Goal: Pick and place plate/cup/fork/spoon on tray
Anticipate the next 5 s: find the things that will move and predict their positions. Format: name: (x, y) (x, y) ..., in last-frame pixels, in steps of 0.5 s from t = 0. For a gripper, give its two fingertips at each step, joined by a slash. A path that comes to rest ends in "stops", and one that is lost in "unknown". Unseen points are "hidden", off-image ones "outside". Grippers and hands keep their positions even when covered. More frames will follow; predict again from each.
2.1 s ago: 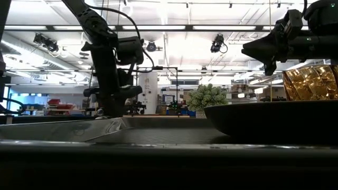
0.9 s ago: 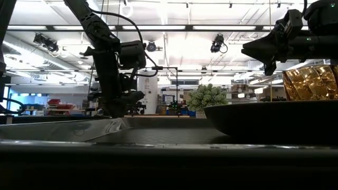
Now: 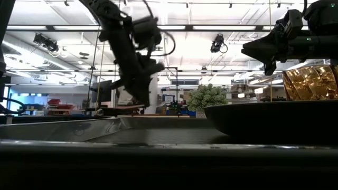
fork with reddish-brown handle: (136, 107) (151, 94) (170, 94) (176, 95) (174, 91) (159, 106) (166, 127) (172, 135) (172, 135) (174, 135) (184, 134)
robot's left gripper: (147, 107)/(148, 107) (161, 94)/(162, 93) (181, 93)/(182, 92) (189, 90)/(191, 89) (197, 86)/(199, 85) (174, 109)/(177, 108) (177, 126)/(183, 124) (165, 122)/(179, 120) (164, 126)/(169, 127) (161, 140)/(160, 144) (201, 142)/(206, 145)
robot's right gripper: (244, 47)/(242, 51) (245, 45)/(243, 49) (252, 38)/(249, 43) (263, 29)/(258, 35) (266, 27)/(260, 33) (268, 25)/(263, 32) (270, 26)/(264, 32) (270, 26)/(264, 32) (272, 27)/(266, 33) stops

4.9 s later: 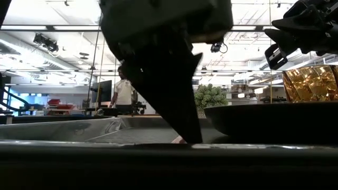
fork with reddish-brown handle: (183, 135) (188, 134) (190, 134) (197, 134) (202, 134) (204, 134) (207, 134) stops
dark gray tray: (169, 145) (175, 146) stops
robot's left gripper: (194, 141)/(198, 145) (196, 116)/(200, 117) (177, 128)/(178, 132) (188, 133)/(189, 136) (200, 129)/(202, 132) (199, 129)/(201, 133) (205, 131)/(208, 134) (193, 117)/(196, 119) (126, 81)/(127, 84) (97, 104)/(97, 104) (85, 117)/(95, 119)

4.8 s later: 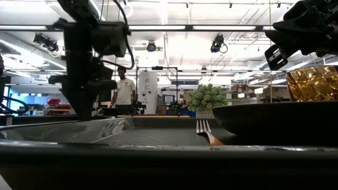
spoon with light wooden handle: hidden hidden hidden (98, 110) (121, 95) (159, 70) (149, 86) (150, 110) (157, 134) (161, 134) (169, 134)
robot's left gripper: (81, 116)/(87, 118) (85, 118)/(94, 121) (83, 128)/(88, 129) (91, 125)/(94, 125) (132, 92)/(135, 90) (169, 73)/(173, 70) (173, 85)/(179, 83) (160, 122)/(166, 121) (170, 137)/(177, 136) (168, 136)/(176, 135) (167, 136)/(186, 132)

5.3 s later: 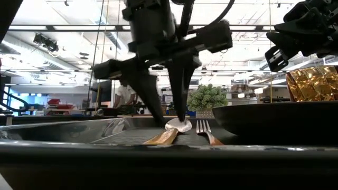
robot's left gripper: (162, 126)/(182, 123) (192, 105)/(203, 104) (205, 101)/(209, 103) (187, 90)/(187, 92) (163, 76)/(163, 76) (135, 56)/(135, 56) (118, 50)/(118, 50) (107, 42)/(107, 42) (99, 43)/(99, 43) (92, 55)/(92, 55) (86, 45)/(86, 45)
robot's right gripper: (276, 30)/(269, 36) (275, 31)/(268, 37) (275, 31)/(268, 37) (266, 32)/(260, 38) (265, 36)/(260, 41) (266, 33)/(262, 39) (268, 35)/(265, 41) (268, 36)/(264, 41) (267, 34)/(263, 39) stops

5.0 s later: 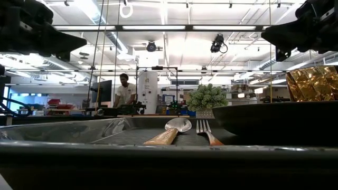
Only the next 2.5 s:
robot's left gripper: (86, 45)/(86, 45) (86, 42)/(85, 42) (86, 38)/(86, 38) stops

